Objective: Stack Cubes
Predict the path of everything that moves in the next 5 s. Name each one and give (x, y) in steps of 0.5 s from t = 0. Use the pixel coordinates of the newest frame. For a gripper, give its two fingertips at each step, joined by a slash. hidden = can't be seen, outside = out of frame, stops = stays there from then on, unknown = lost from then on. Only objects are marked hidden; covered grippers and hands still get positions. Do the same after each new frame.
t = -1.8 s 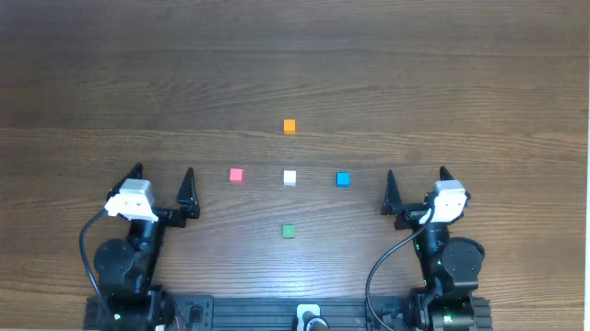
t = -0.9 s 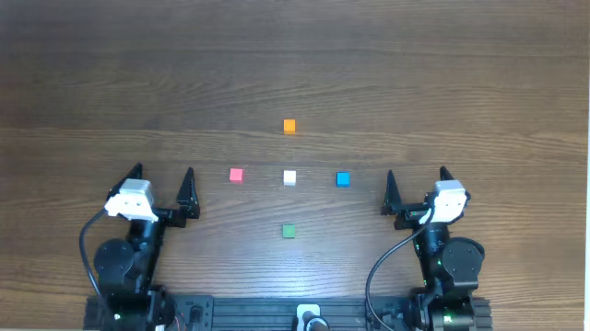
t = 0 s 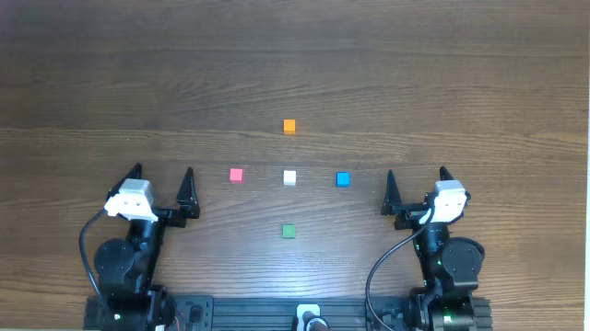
robot's left gripper: (142, 165)/(189, 169) (149, 172)/(194, 176) (180, 141)/(223, 144) (222, 161)/(259, 164) (219, 168)/(257, 171) (219, 172)/(254, 174) (226, 174)/(246, 175) (233, 174)/(240, 174) (276, 143)/(285, 143) (289, 163)/(298, 163) (288, 166)/(297, 166)

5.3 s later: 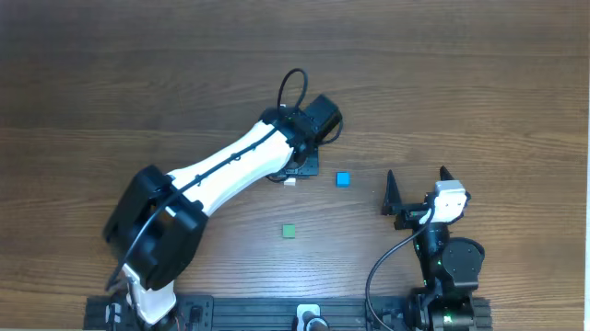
robot's left gripper: (288, 168)/(297, 168) (287, 173)/(295, 173) (287, 173)/(296, 173) (287, 173)/(296, 173) (287, 174)/(295, 173) (287, 174)/(295, 174) (283, 174)/(299, 174) (283, 147)/(304, 145) (277, 124)/(295, 122) (281, 125)/(299, 123) (286, 127)/(294, 127)

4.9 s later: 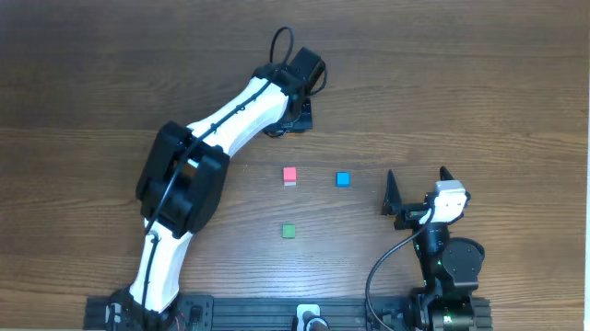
orange cube: (289, 127) hidden hidden hidden hidden hidden hidden hidden (289, 171) stops
robot's left gripper: (285, 127)/(295, 126) (287, 128)/(295, 127) (290, 133)/(300, 133) (287, 168)/(296, 168) (288, 167)/(297, 166) (287, 169)/(296, 168) (286, 170)/(295, 170) (284, 171)/(298, 170) (259, 148)/(301, 138) (163, 79)/(204, 58) (98, 132)/(153, 127)

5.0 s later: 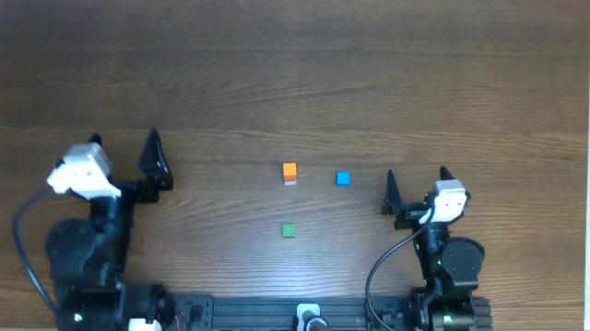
robot's left gripper: (98, 132)/(153, 127) (118, 154)/(171, 156) (129, 160)/(178, 162) (135, 167)/(183, 167) stops
robot's right gripper: (391, 173)/(439, 169) (391, 173)/(439, 169) (391, 173)/(439, 169) (391, 173)/(439, 169) (392, 172)/(440, 168) (391, 172)/(439, 168) (388, 164)/(437, 156) (352, 155)/(392, 148) (284, 208)/(322, 201) (274, 237)/(316, 234) (270, 232)/(310, 229)

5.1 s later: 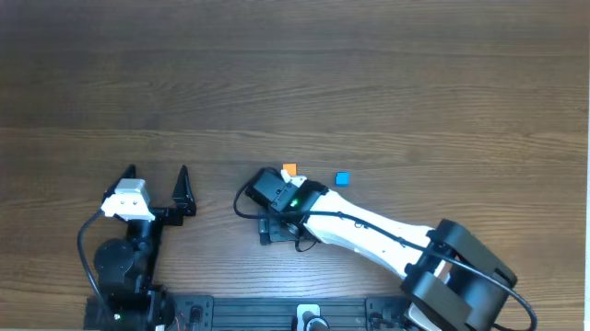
robot's right gripper: (270, 231)/(309, 228) (276, 234)/(310, 233) (281, 231)/(304, 231) (280, 231)/(298, 232) (284, 232)/(293, 232) (289, 229)/(295, 229) (292, 158)/(298, 158) (291, 160)/(296, 160) (287, 164)/(293, 164) stops

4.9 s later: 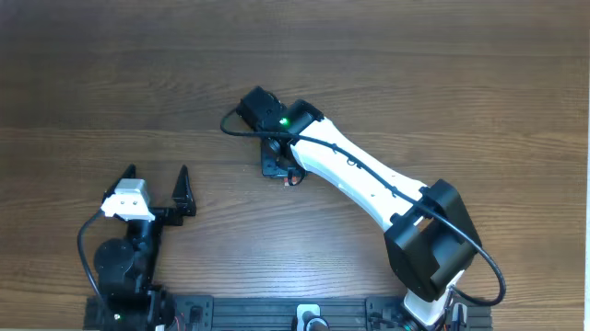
robot's right gripper: (286, 167)/(292, 167) (286, 167)/(292, 167) (281, 168)/(296, 167) (282, 170)/(297, 169) (282, 170)/(297, 169) (283, 169)/(298, 168) (283, 168)/(299, 168) (266, 155)/(310, 154) (318, 132)/(363, 136) (327, 171)/(364, 173) (329, 176)/(352, 177)

